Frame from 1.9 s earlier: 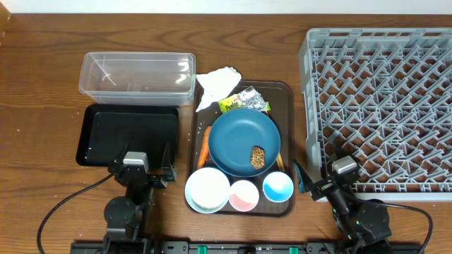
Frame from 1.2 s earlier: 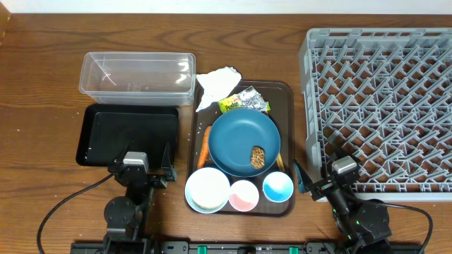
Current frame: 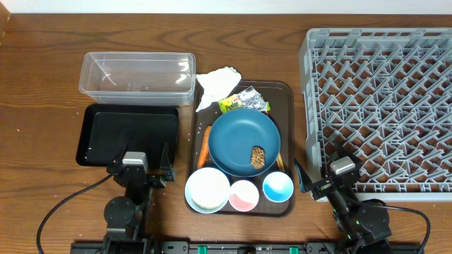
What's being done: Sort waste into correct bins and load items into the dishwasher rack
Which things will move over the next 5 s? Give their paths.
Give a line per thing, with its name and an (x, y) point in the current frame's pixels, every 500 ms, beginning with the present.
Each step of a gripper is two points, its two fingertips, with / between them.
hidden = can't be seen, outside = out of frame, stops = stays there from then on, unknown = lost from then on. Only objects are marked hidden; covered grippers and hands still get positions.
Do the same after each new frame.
blue plate: (244, 143) (244, 143) (244, 143) (244, 143) (246, 144) (248, 147) (251, 147) (250, 149) (197, 139) (144, 128) (112, 117)
brown food scrap: (258, 157) (258, 157) (258, 157) (258, 157) (258, 160) (258, 164) (259, 165) (258, 167) hidden hidden hidden
left gripper: (126, 144)/(167, 143) (121, 140)/(166, 139) (177, 116)/(177, 145) (202, 128)/(201, 151) (216, 132)/(211, 147) (226, 134)/(218, 141) (229, 133)/(220, 138) (230, 133)/(220, 137) (183, 127)/(174, 130) (137, 121)/(129, 124) (108, 114)/(100, 117)
right gripper: (295, 159)/(334, 143) (309, 146)/(354, 134) (297, 127)/(295, 101) (285, 118)/(275, 93) (288, 113)/(279, 90) (295, 109)/(290, 87) (295, 109)/(290, 87) (295, 109)/(290, 87) (295, 108)/(289, 86) stops

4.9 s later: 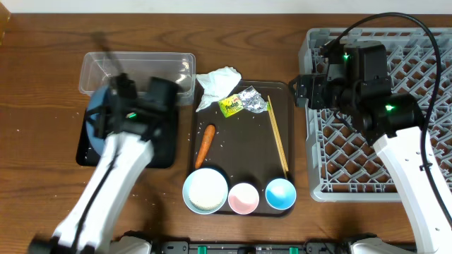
blue plate: (101, 120) (154, 105) (208, 91) (238, 99) (393, 64) hidden (436, 71) (430, 72) hidden hidden (426, 73)
left gripper: (100, 116)/(92, 119) (138, 106)/(131, 112) (177, 95)/(169, 106) (203, 90)/(196, 102) (213, 85)/(206, 116) (213, 89)/(206, 119) (213, 91)/(206, 121) (212, 93)/(205, 123) (210, 109)/(205, 136) (213, 124)/(207, 154) (217, 139)/(209, 173)
right gripper: (295, 106)/(289, 84) (289, 103)/(278, 83) (282, 101)/(268, 83) (268, 97)/(259, 88) (388, 85)/(388, 71) (409, 82)/(409, 68) (418, 81)/(418, 67) (411, 84)/(411, 67) (373, 100)/(371, 73) (344, 107)/(338, 82) (318, 110)/(308, 93)

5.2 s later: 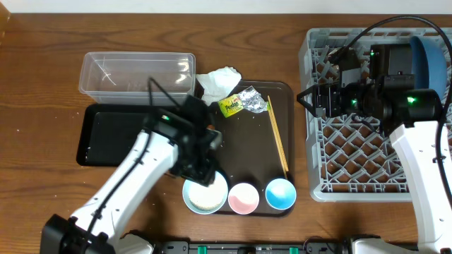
pink cup: (244, 198) (236, 168) (228, 137) (224, 110) (234, 99) (254, 96) (331, 97) (405, 121) (412, 144) (418, 153) (417, 154)
left gripper: (219, 145)/(210, 180) (215, 132)/(208, 159) (211, 119)/(205, 138) (211, 107)/(207, 118) (225, 96)/(225, 102) (223, 92)/(223, 98) (218, 86)/(218, 91) (218, 86)/(217, 90) (225, 89)/(223, 94) (253, 131)/(242, 143) (281, 179)/(263, 194)
right gripper: (307, 111)/(297, 97) (306, 112)/(295, 97) (305, 112)/(293, 98) (295, 114)/(286, 96) (249, 119)/(256, 85) (254, 113)/(265, 82) (327, 112)/(339, 88) (402, 130)/(405, 110) (423, 145)/(411, 128) (428, 133)/(407, 113) (416, 113)/(400, 93)

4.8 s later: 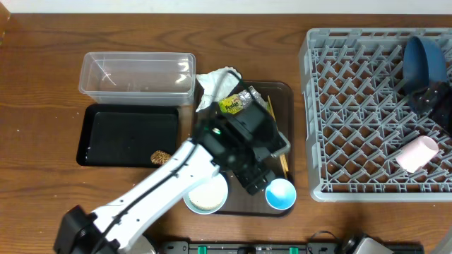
light blue cup: (280, 194) (280, 194) (263, 153) (246, 113) (237, 89) (238, 91) (326, 85) (361, 112) (377, 147) (377, 154) (375, 153)
left gripper: (274, 175)/(256, 192) (291, 185)/(274, 196) (266, 145)/(255, 154) (240, 106)/(237, 113) (226, 82)/(226, 88) (227, 81)/(227, 87) (229, 82)/(229, 87) (229, 83)/(229, 87) (229, 83)/(229, 87) (236, 97)/(230, 107) (244, 103)/(234, 117)
right gripper: (418, 113)/(403, 93) (413, 114)/(397, 93) (354, 111)/(350, 82) (295, 107)/(303, 71) (248, 111)/(260, 69) (239, 115)/(251, 77) (320, 105)/(338, 75) (361, 122)/(364, 99) (387, 147)/(370, 131) (381, 115)/(369, 93) (372, 98)/(363, 74)

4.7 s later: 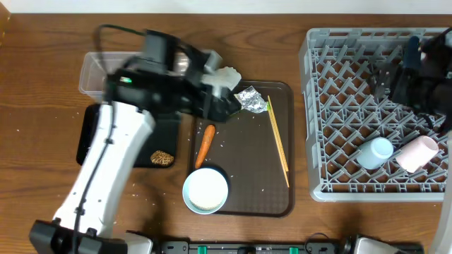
foil snack wrapper: (244, 102) (247, 102) (250, 103) (250, 104) (249, 105) (255, 103) (256, 105) (256, 106) (254, 107) stops
left gripper: (240, 104)/(231, 117) (247, 102)/(237, 117) (254, 101)/(243, 116) (254, 95)/(243, 111) (253, 89)/(243, 105) (258, 101)/(247, 117) (257, 106)/(246, 123) (266, 97)/(253, 114) (259, 103)/(248, 119) (257, 108)/(245, 124) (262, 105)/(252, 118)
right gripper: (376, 97)/(369, 71) (369, 99)/(359, 76) (363, 101)/(349, 81) (362, 100)/(347, 81) (362, 99)/(347, 80) (362, 99)/(347, 80) (362, 99)/(347, 80) (362, 100)/(347, 82) stops

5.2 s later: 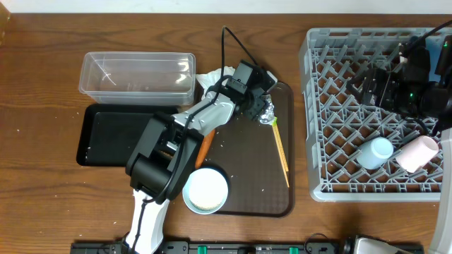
foil snack wrapper: (255, 111) (232, 94) (208, 77) (190, 68) (180, 72) (170, 76) (163, 79) stops
crumpled white napkin: (218, 85) (218, 85) (218, 85) (218, 85) hidden hidden hidden hidden (155, 73) (157, 79) hidden
left gripper: (264, 105)/(254, 117) (237, 90)/(229, 102) (211, 75)/(203, 86) (197, 68)/(191, 80) (210, 78)/(203, 91) (224, 89)/(215, 101) (224, 91)/(215, 105) (199, 80)/(192, 94) (175, 68)/(169, 83) (180, 78)/(171, 96) (200, 112)/(188, 125)
right gripper: (362, 102)/(347, 85) (362, 102)/(347, 85) (362, 102)/(347, 85) (362, 102)/(347, 85) (361, 103)/(346, 86) (361, 103)/(346, 87) (361, 104)/(346, 87) (361, 103)/(346, 86) (362, 102)/(347, 85) (356, 102)/(342, 84) (345, 101)/(331, 83)

